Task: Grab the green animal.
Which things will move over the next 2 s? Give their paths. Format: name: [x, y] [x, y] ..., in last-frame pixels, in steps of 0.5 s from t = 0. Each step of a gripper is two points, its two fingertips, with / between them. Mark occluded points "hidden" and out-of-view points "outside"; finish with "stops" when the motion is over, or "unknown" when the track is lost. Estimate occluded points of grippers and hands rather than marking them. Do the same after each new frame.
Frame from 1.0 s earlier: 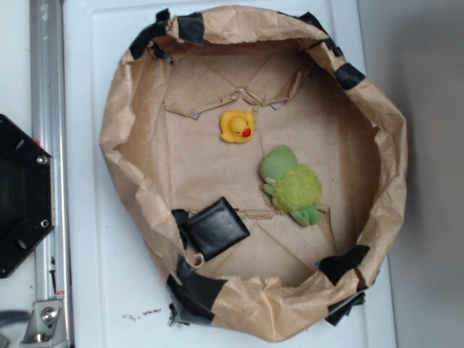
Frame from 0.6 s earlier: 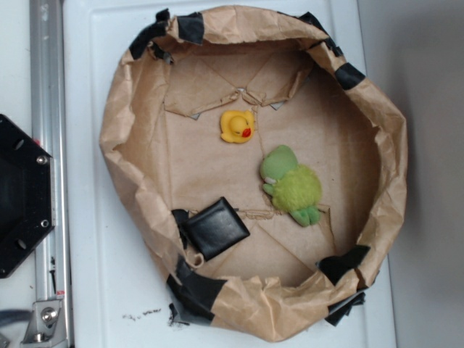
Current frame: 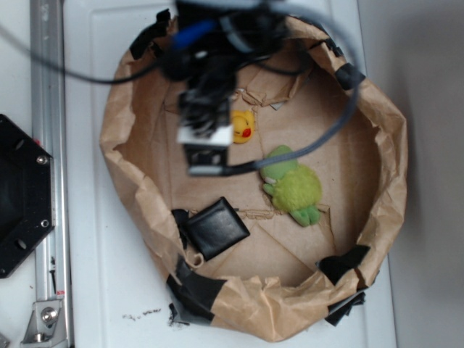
green plush turtle: [291, 186] [290, 185] [284, 181] [273, 168] [241, 120]
black robot gripper: [231, 47]/[220, 102] [292, 141]/[266, 183] [292, 152]/[272, 190] [285, 150]/[272, 187] [251, 96]/[242, 141]

